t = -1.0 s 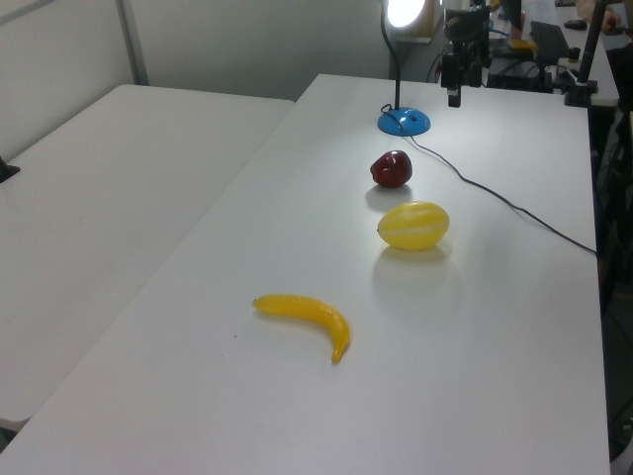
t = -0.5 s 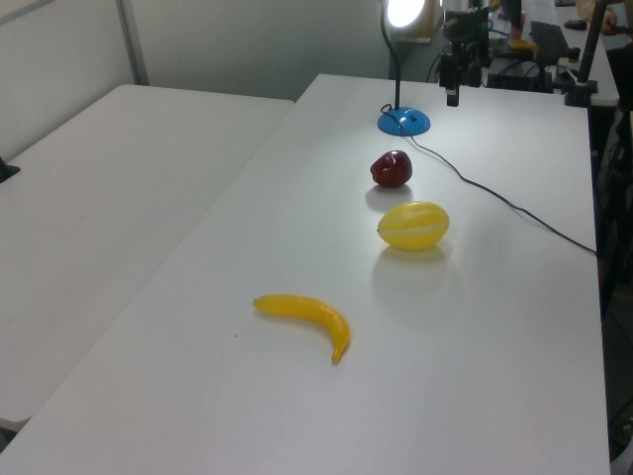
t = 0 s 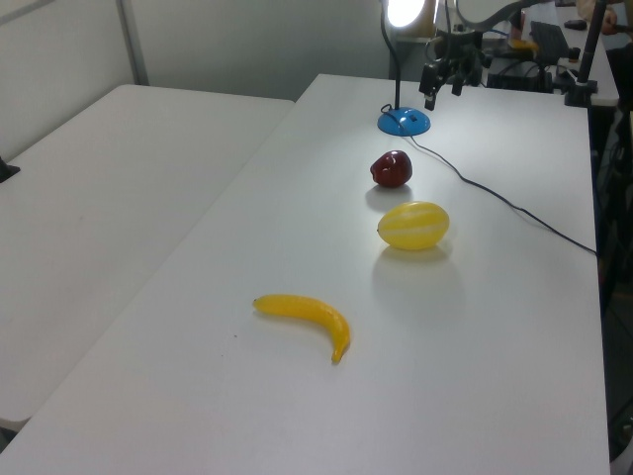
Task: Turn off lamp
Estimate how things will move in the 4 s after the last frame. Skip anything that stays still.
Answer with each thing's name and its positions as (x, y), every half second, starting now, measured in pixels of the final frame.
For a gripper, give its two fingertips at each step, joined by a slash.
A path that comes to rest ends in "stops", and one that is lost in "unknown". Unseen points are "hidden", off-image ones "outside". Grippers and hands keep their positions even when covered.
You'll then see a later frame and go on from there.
gripper: (456, 97)/(432, 110) (441, 105)/(426, 112) (420, 113)/(419, 113) (414, 111)/(414, 111) (412, 117)/(412, 117) (414, 119)/(414, 119) (414, 119)/(414, 119) (415, 130)/(415, 130) (430, 133)/(426, 136)

